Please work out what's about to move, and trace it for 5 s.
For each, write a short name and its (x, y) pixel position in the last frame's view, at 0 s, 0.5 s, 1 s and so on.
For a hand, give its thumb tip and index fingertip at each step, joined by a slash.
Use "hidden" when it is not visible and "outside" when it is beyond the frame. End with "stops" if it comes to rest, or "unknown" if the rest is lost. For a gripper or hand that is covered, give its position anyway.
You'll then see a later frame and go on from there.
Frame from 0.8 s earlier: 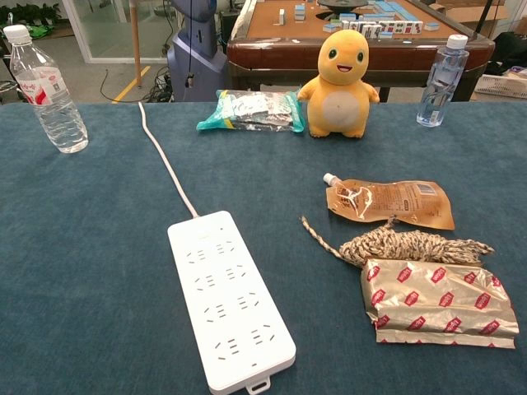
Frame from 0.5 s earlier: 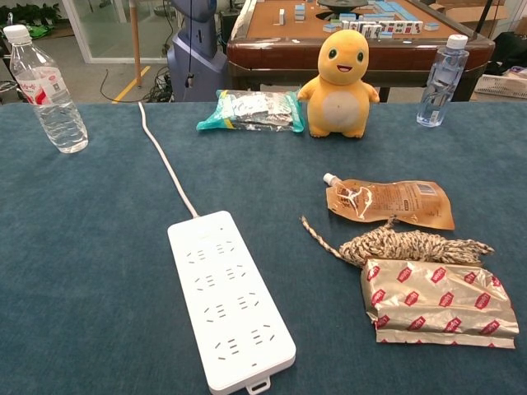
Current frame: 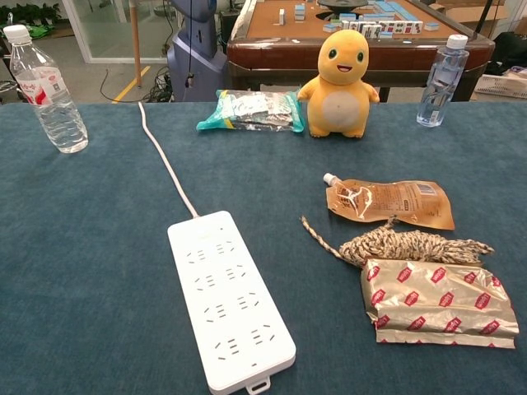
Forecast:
left robot hand: outside outside (121, 199)/(177, 167) (168, 222)/(219, 196) (179, 240)/(223, 220) (167, 247)/(208, 228) (164, 249)/(204, 232) (163, 253)/(205, 235) (154, 244)/(196, 224) (102, 203)/(147, 180) (42, 162)/(91, 137)

